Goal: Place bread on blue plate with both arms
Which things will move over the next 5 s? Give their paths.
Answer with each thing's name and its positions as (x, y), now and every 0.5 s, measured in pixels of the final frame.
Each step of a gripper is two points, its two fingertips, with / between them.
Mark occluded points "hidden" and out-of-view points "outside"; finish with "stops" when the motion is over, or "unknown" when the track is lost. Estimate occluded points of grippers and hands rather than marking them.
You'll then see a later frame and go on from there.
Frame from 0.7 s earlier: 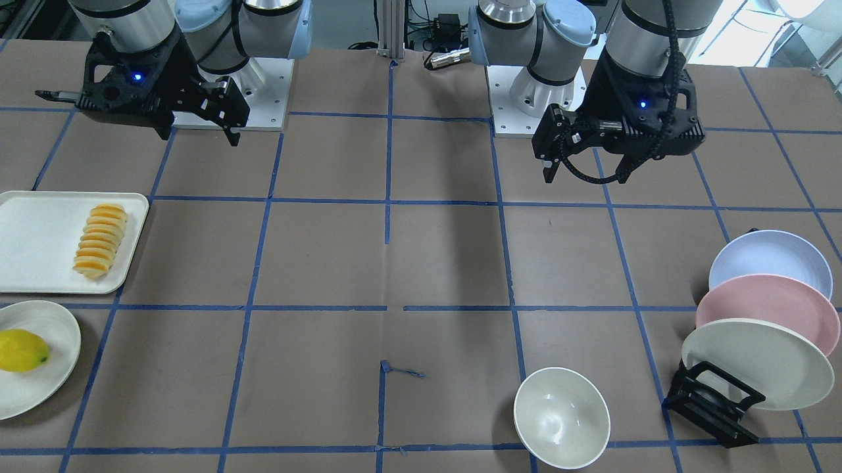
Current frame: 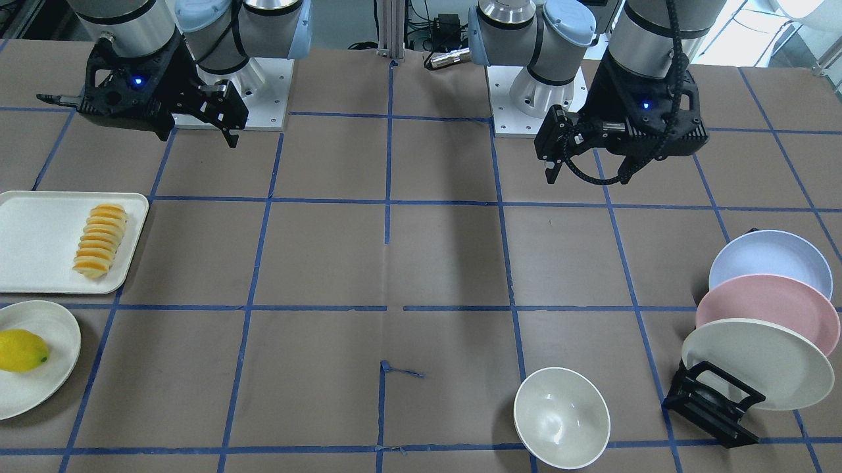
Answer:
ridged yellow bread loaf: (100, 239) (100, 239) (100, 239) (100, 239) (100, 239) (100, 239) (100, 239) (93, 237) (73, 230) (58, 224) (86, 217)
blue plate: (771, 271) (771, 271) (771, 271) (771, 270) (771, 268) (771, 265) (778, 257) (759, 242) (687, 215) (614, 195) (528, 235)
robot's left gripper: (617, 181)/(552, 180) (674, 189)/(612, 196) (811, 189)/(772, 215) outside/(823, 216) (825, 214)/(804, 241) (803, 225)/(792, 239) (804, 232)/(804, 232) (809, 210)/(809, 210) (747, 165)/(747, 165) (651, 178)/(651, 178) (550, 214)/(550, 214)
robot's right gripper: (233, 144)/(171, 138) (224, 149)/(163, 141) (173, 174)/(113, 165) (113, 198)/(56, 193) (91, 223)/(38, 221) (94, 242)/(45, 240) (113, 248)/(68, 248) (118, 249)/(82, 249) (89, 245)/(79, 245) (61, 235)/(49, 235) (64, 226)/(56, 225)

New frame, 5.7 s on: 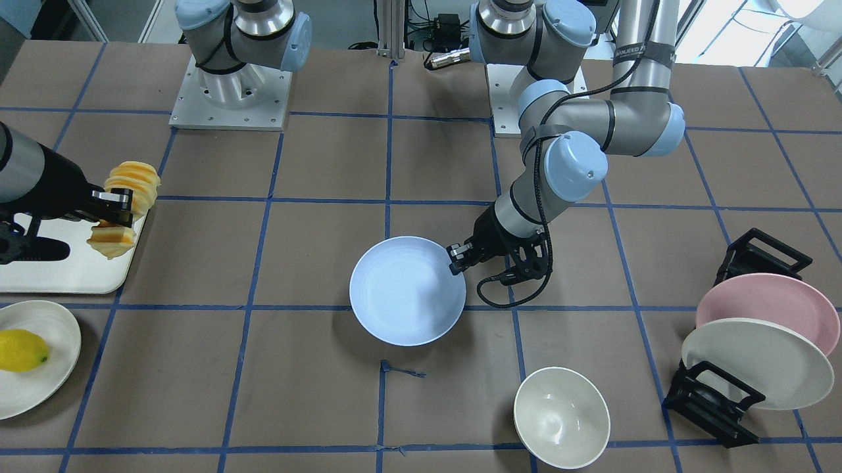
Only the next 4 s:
ridged yellow bread loaf: (124, 208) (211, 225) (302, 249) (377, 271) (396, 285) stops
robot's left gripper: (454, 270)/(454, 270) (442, 275)/(442, 275) (458, 278)/(440, 282) (500, 265)/(462, 275) (549, 208)/(497, 214) (574, 157)/(516, 161) (586, 147)/(527, 153) stops
robot's right gripper: (130, 222)/(122, 222) (213, 237)/(204, 237) (313, 263)/(306, 263) (379, 281)/(371, 281) (400, 291)/(394, 291) (409, 292)/(387, 292) (420, 294)/(373, 294) (365, 278)/(311, 274) (275, 214)/(213, 205)

